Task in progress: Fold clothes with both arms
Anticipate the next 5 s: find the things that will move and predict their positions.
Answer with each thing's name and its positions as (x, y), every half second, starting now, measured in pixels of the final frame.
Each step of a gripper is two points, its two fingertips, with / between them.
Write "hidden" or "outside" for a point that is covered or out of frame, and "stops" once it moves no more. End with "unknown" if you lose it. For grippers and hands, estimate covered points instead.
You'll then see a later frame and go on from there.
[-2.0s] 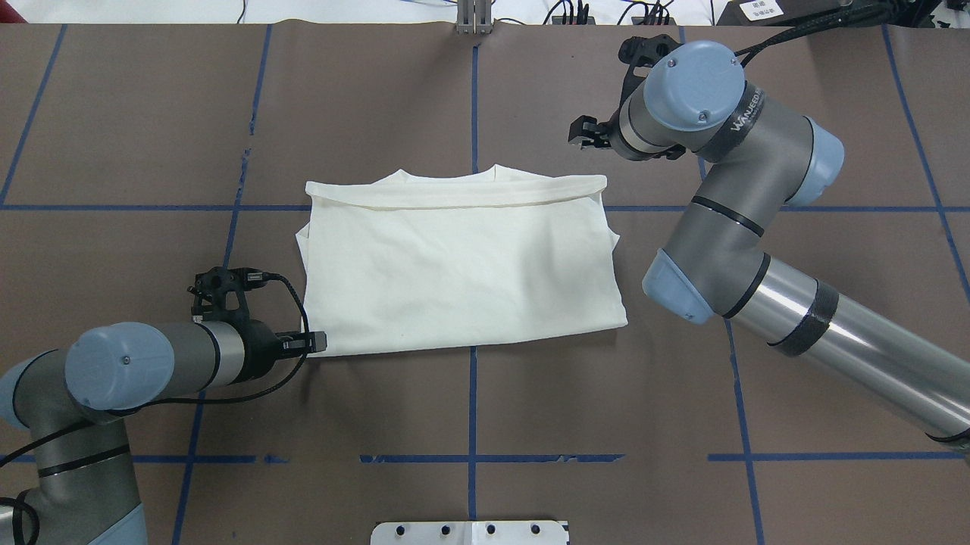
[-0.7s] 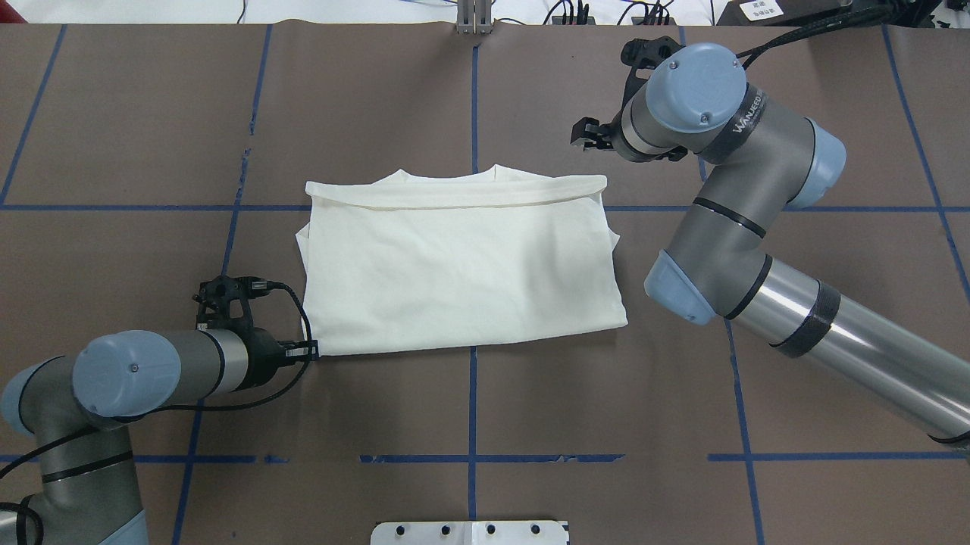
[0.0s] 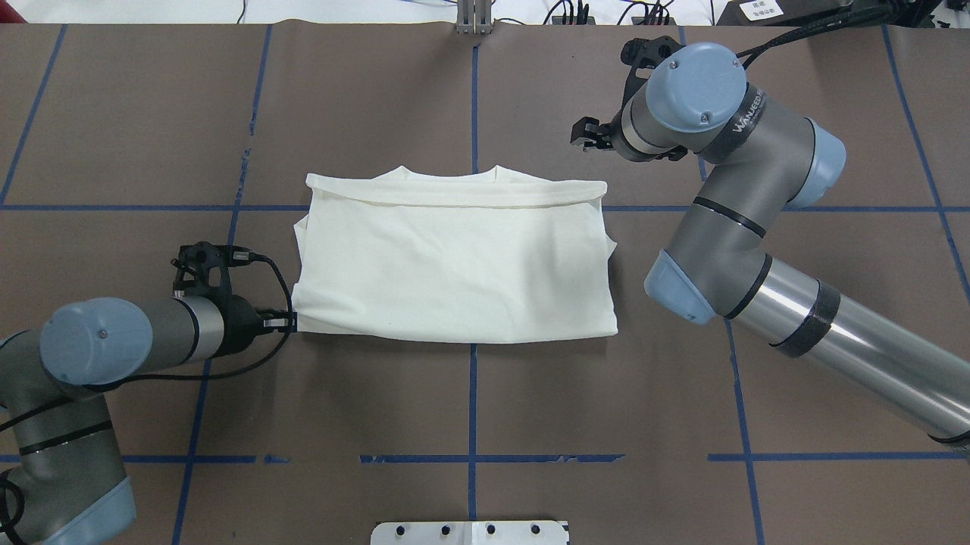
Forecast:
cream shirt: (456, 257) (410, 230) (370, 203) (354, 189) stops
robot's left gripper: (288, 309)/(289, 309) (233, 187)/(233, 187) (252, 81)/(252, 81) (235, 69)/(252, 74) (206, 83)/(256, 99) (208, 93)/(258, 107) stops
robot's right gripper: (588, 145)/(644, 153) (587, 144)/(644, 152) (587, 139)/(644, 149) (570, 149)/(627, 160) (481, 149)/(534, 166) (433, 168)/(473, 181) (441, 189)/(469, 197) (442, 199)/(465, 206) (440, 205)/(463, 211) stops

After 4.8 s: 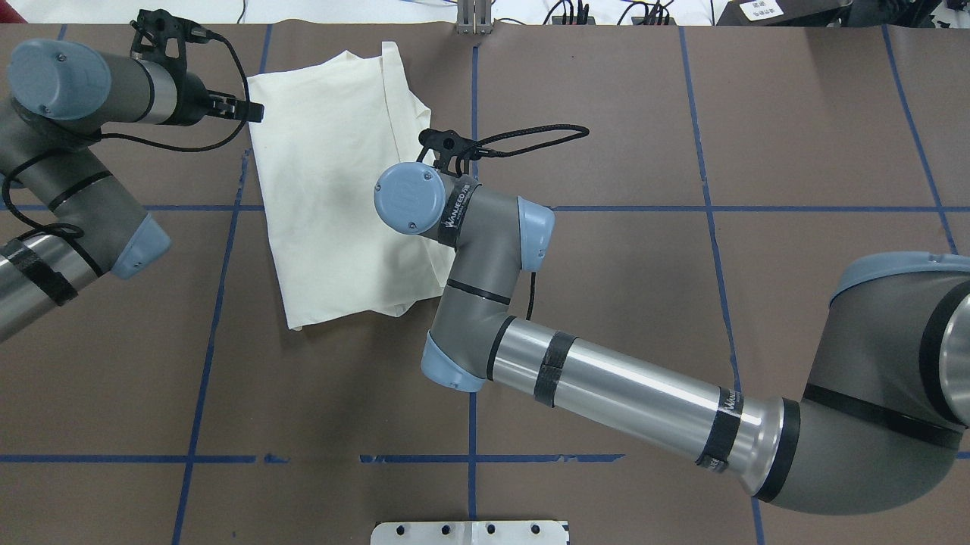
cream shirt: (353, 189) (353, 189) (360, 192) (432, 226) (465, 247) (477, 255) stops
robot's left gripper: (211, 99)/(261, 112) (211, 99)/(261, 112) (212, 98)/(262, 111) (212, 98)/(262, 111) (214, 99)/(264, 112) (217, 107)/(266, 120) (211, 116)/(260, 129) stops
robot's right gripper: (445, 208)/(458, 212) (451, 210)/(452, 210) (462, 214)/(462, 214) (534, 246)/(534, 247) (571, 298)/(571, 298) (553, 305)/(583, 307) (529, 356)/(585, 340) (536, 382)/(585, 358) (545, 383)/(575, 366) (557, 375)/(558, 374) (576, 372)/(576, 372)

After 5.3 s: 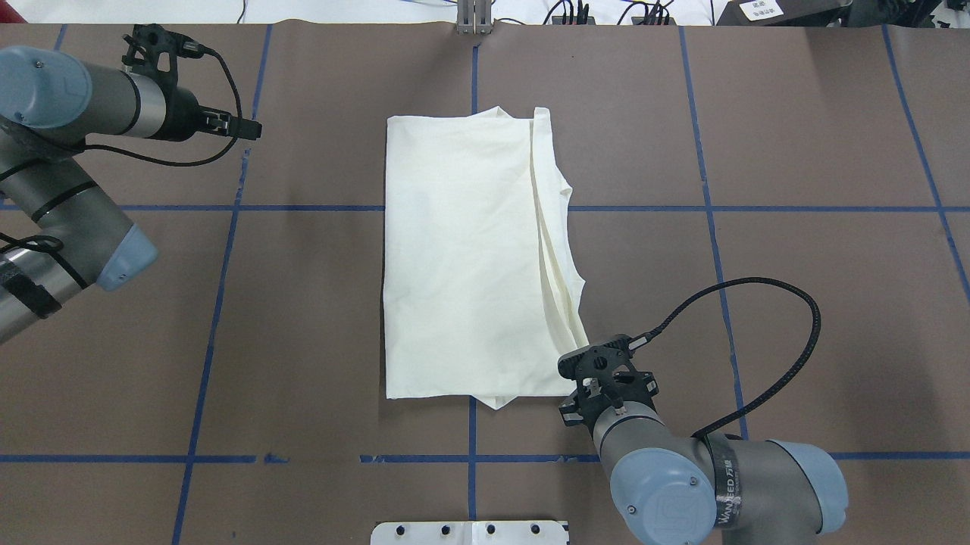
robot's left gripper: (211, 118)/(259, 131) (212, 118)/(260, 131) (219, 121)/(267, 131) (272, 206)/(319, 200) (335, 317)/(369, 295) (377, 374)/(400, 355) (398, 394)/(422, 375) (401, 395)/(424, 378) (414, 386)/(415, 385) stops
robot's right gripper: (596, 377)/(596, 376) (605, 383)/(607, 383) (562, 389)/(615, 376) (538, 366)/(596, 369) (549, 317)/(601, 340) (554, 305)/(605, 331) (555, 304)/(606, 330) (555, 304)/(606, 331) (557, 309)/(601, 337) (549, 330)/(588, 360) (541, 341)/(578, 369)

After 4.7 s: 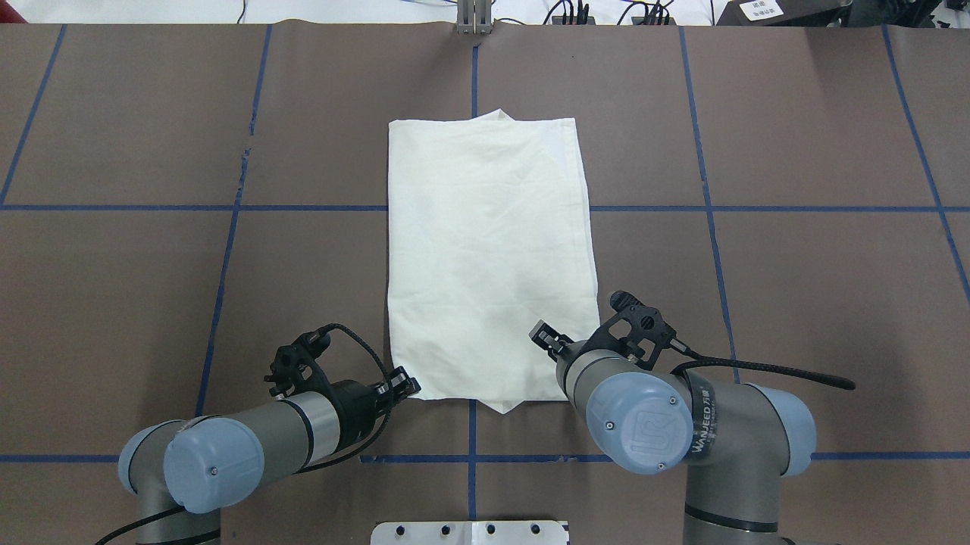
cream shirt: (493, 260) (493, 260) (493, 260) (493, 260) (493, 260) (490, 277) (485, 312) (488, 327) (482, 298) (483, 288) (485, 281)
robot's left gripper: (416, 384)/(417, 383) (419, 383)/(420, 382) (419, 383)/(420, 382) (420, 382)/(421, 382) (420, 382)/(422, 382) (422, 382)/(423, 381) (401, 397)/(403, 396) (397, 397)/(399, 396) (397, 333)/(399, 332) (394, 269)/(396, 268) (396, 225)/(398, 225)
robot's right gripper: (547, 335)/(584, 364) (541, 347)/(577, 374) (541, 355)/(576, 381) (536, 355)/(565, 378) (544, 360)/(546, 361) (540, 349)/(541, 350) (559, 379)/(560, 380) (549, 371)/(550, 372) (541, 290)/(542, 291) (541, 253)/(542, 254) (537, 231)/(538, 232)

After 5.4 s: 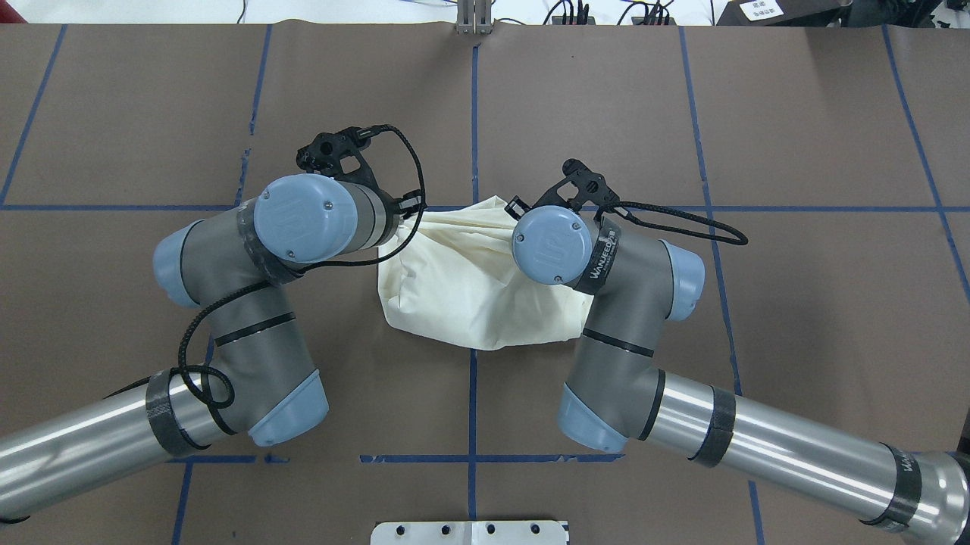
robot's left gripper: (397, 216)/(399, 215) (399, 216)/(409, 213) (362, 216)/(413, 210) (344, 213)/(402, 208) (344, 212)/(402, 207) (341, 215)/(399, 210) (342, 218)/(399, 212) (342, 219)/(399, 214) (358, 250)/(411, 244) (386, 285)/(435, 278) (396, 307)/(440, 302)
robot's right gripper: (540, 228)/(541, 228) (537, 222)/(554, 233) (499, 223)/(549, 243) (486, 257)/(541, 268) (516, 231)/(568, 236) (574, 164)/(627, 165) (558, 144)/(611, 147) (504, 164)/(554, 177) (513, 160)/(561, 171) (519, 157)/(569, 168) (519, 156)/(570, 167)

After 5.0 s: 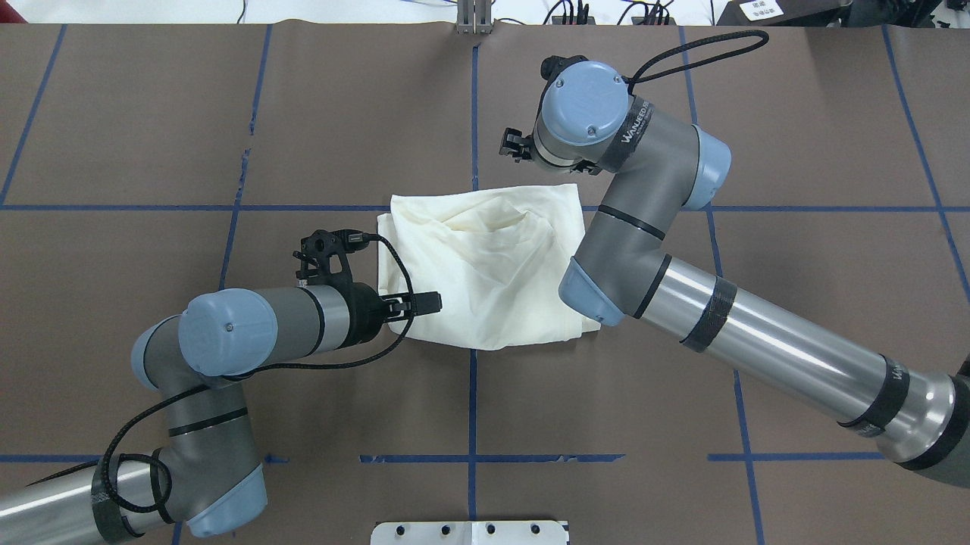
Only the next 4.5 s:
cream shirt: (487, 268) (487, 269) (485, 273) (477, 282) (473, 286) (473, 286) (473, 286) (473, 286) (473, 286) (466, 292)
robot's left gripper: (396, 306)/(440, 301) (406, 319)/(431, 316) (413, 335)/(426, 333) (399, 347)/(401, 346) (392, 350)/(398, 349) (376, 350)/(412, 348) (377, 338)/(422, 332) (399, 338)/(445, 325) (385, 344)/(431, 332) (378, 348)/(424, 335)

